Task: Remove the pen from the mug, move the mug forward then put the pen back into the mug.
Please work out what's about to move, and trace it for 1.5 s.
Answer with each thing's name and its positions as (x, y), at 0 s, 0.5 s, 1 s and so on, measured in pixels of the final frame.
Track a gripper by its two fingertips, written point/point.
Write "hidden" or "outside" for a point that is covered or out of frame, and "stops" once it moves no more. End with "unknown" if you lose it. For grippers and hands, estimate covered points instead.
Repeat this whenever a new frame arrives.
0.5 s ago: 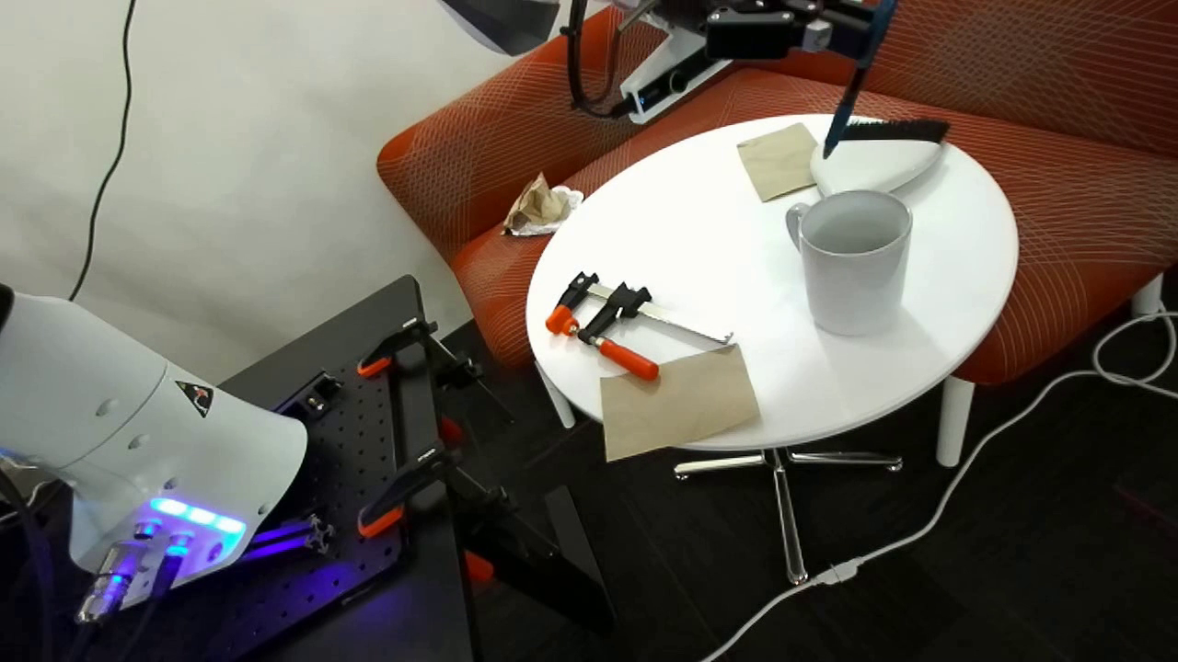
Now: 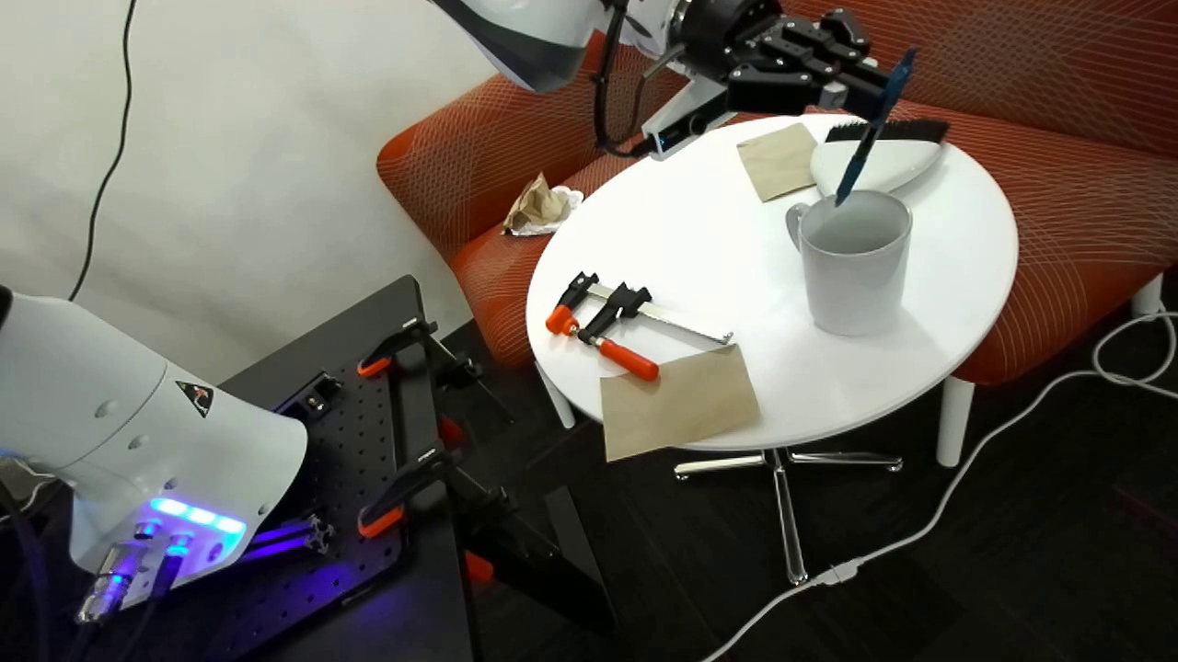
blue pen: (876, 127) (874, 185) (862, 264) (854, 272)
gripper: (880, 109)/(892, 101) (876, 157)/(888, 149) (853, 170)/(890, 144) (818, 96)/(892, 38)

